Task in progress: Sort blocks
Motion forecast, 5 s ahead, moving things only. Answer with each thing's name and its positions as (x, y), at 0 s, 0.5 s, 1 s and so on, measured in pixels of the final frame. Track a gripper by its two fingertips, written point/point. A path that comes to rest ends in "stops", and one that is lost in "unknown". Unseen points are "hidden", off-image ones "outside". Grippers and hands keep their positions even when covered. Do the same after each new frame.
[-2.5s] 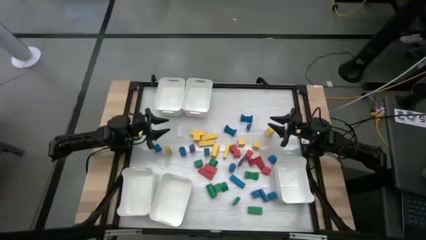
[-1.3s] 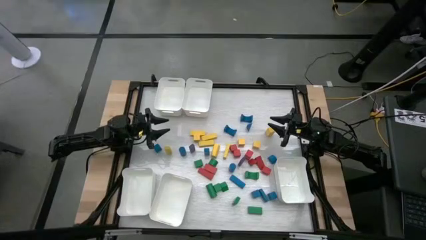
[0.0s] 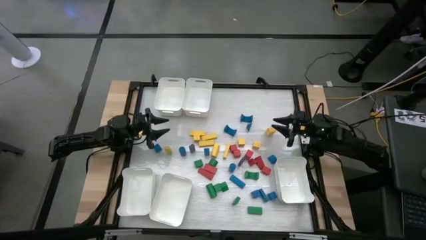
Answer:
robot's right gripper: (271, 125)/(273, 120) (268, 129)/(270, 124) (268, 125)/(273, 121) (268, 129)/(274, 126) (269, 129)/(275, 126) (269, 129)/(275, 126) (269, 129)/(275, 126) (269, 129)/(275, 126) (269, 129)/(275, 126) (268, 131)/(274, 129) (267, 132)/(272, 130)

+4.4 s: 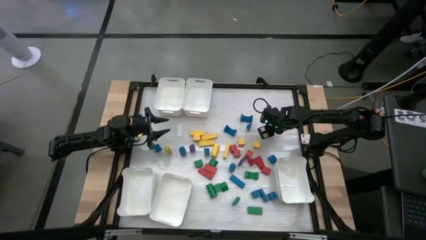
robot's left gripper: (169, 121)/(170, 130) (169, 121)/(170, 130) (169, 121)/(170, 130) (169, 121)/(170, 130) (169, 121)/(170, 130) (169, 122)/(170, 129) (169, 120)/(169, 128) (185, 132)/(185, 140) (193, 136)/(194, 144) (192, 140)/(194, 148) (190, 143)/(192, 151)
robot's right gripper: (268, 131)/(274, 129) (268, 131)/(273, 129) (266, 134)/(271, 131) (283, 156)/(286, 152) (291, 170)/(294, 164) (290, 172)/(295, 164) (286, 166)/(291, 158) (276, 155)/(282, 146) (271, 154)/(277, 146) stops

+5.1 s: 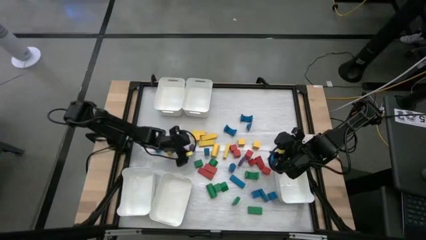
purple block: (192, 148) (191, 147) hidden hidden (173, 203) (169, 203) (172, 203) (173, 208) (173, 212) stops
robot's left gripper: (190, 144)/(192, 151) (192, 146)/(193, 149) (198, 145)/(198, 147) (195, 170)/(194, 172) (173, 202)/(172, 205) (168, 200)/(168, 202) (169, 197)/(170, 201) (170, 196)/(170, 201) (170, 195)/(170, 201) (170, 195)/(171, 201) (174, 191)/(173, 197)
robot's right gripper: (270, 152)/(275, 144) (258, 162)/(261, 152) (253, 172)/(254, 161) (244, 190)/(243, 179) (240, 196)/(238, 185) (241, 197)/(238, 186) (242, 199)/(239, 188) (241, 203)/(236, 192) (238, 207)/(233, 198) (235, 203)/(233, 198) (225, 192)/(223, 189)

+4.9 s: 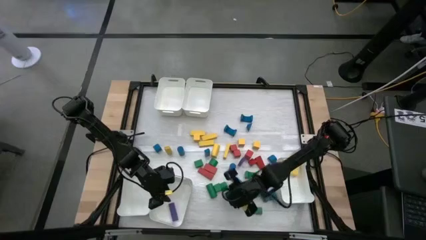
robot's left gripper: (171, 194)/(171, 200) (180, 182)/(180, 188) (184, 172)/(184, 177) (185, 162)/(186, 168) (187, 158)/(188, 164) (183, 155)/(184, 160) (182, 136)/(183, 141) (184, 139)/(186, 148) (182, 144)/(183, 152) stops
robot's right gripper: (227, 196)/(226, 194) (208, 154)/(207, 151) (198, 102)/(198, 99) (200, 96)/(200, 93) (201, 94)/(202, 91) (205, 87)/(205, 84) (230, 88)/(231, 85) (243, 112)/(244, 108) (241, 128)/(240, 123) stops

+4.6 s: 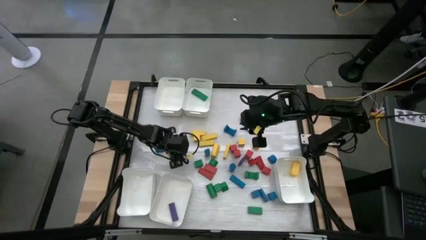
robot's left gripper: (180, 145)/(182, 154) (181, 146)/(182, 151) (186, 139)/(187, 144) (167, 108)/(169, 113) (162, 90)/(165, 94) (162, 90)/(165, 94) (161, 92)/(166, 98) (170, 93)/(175, 100) (180, 113)/(184, 120) (187, 131)/(189, 139) (187, 140)/(189, 149)
robot's right gripper: (241, 129)/(240, 125) (242, 129)/(242, 125) (242, 133)/(242, 129) (230, 145)/(230, 141) (226, 149)/(225, 145) (233, 156)/(232, 152) (224, 152)/(223, 148) (212, 154)/(212, 150) (212, 154)/(211, 149) (210, 157)/(208, 147) (209, 154)/(207, 145)

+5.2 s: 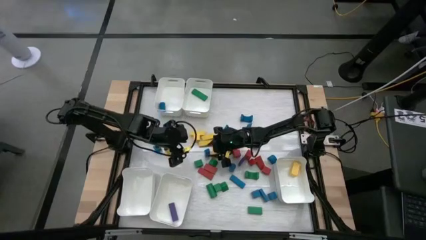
small blue block: (206, 152) (206, 151) (206, 151) (198, 147) (192, 145) (190, 147) (189, 147) (188, 146) (187, 145) (186, 145) hidden
robot's left gripper: (187, 142)/(188, 151) (190, 149)/(191, 157) (190, 151)/(192, 160) (183, 150)/(185, 158) (172, 151)/(174, 160) (173, 150)/(175, 158) (174, 148)/(177, 156) (180, 146)/(183, 154) (185, 143)/(187, 152) (186, 147)/(186, 148) (186, 145)/(186, 147)
robot's right gripper: (209, 156)/(207, 147) (207, 156)/(206, 148) (205, 152)/(205, 150) (196, 149)/(195, 146) (190, 146)/(189, 143) (189, 150)/(188, 147) (187, 150)/(186, 146) (186, 149)/(185, 146) (184, 149)/(183, 146) (184, 149)/(183, 145) (184, 148)/(183, 140)

